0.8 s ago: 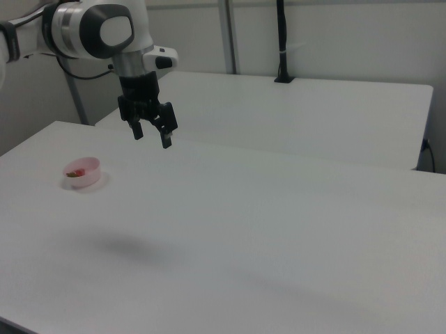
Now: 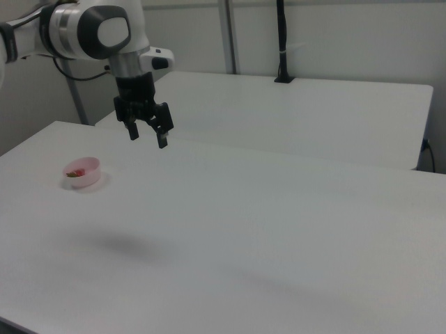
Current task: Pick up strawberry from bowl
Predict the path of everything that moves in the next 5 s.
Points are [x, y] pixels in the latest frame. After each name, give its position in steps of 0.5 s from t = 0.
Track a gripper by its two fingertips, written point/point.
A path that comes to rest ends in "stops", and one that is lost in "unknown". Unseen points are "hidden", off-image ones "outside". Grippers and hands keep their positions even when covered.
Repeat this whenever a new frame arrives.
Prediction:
gripper: [164, 147]/[138, 140] [130, 143]/[106, 136] [98, 154]/[79, 145] [87, 167]/[70, 158] [88, 171]/[74, 164] [88, 176]/[76, 170] [85, 181]/[73, 176] [84, 181]/[75, 178] [83, 180]/[77, 179] [85, 169]/[79, 167] [90, 168]/[79, 164]

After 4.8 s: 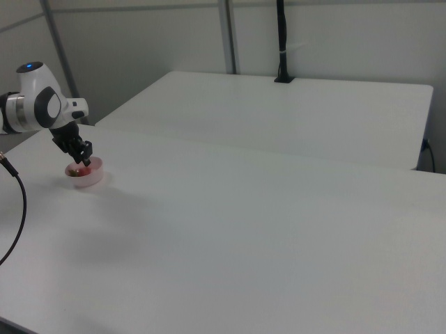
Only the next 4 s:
red strawberry: [80, 173] [80, 173] [80, 173] [90, 176] [108, 182] [126, 188] [141, 198] [155, 209] [165, 216]
gripper: [89, 164]/[81, 162] [93, 172]/[74, 164] [93, 177]/[77, 171] [89, 178]/[80, 175] [87, 149]/[78, 146] [137, 196]/[126, 194] [171, 216]/[159, 213] [174, 179]/[148, 172] [176, 159]/[150, 150]

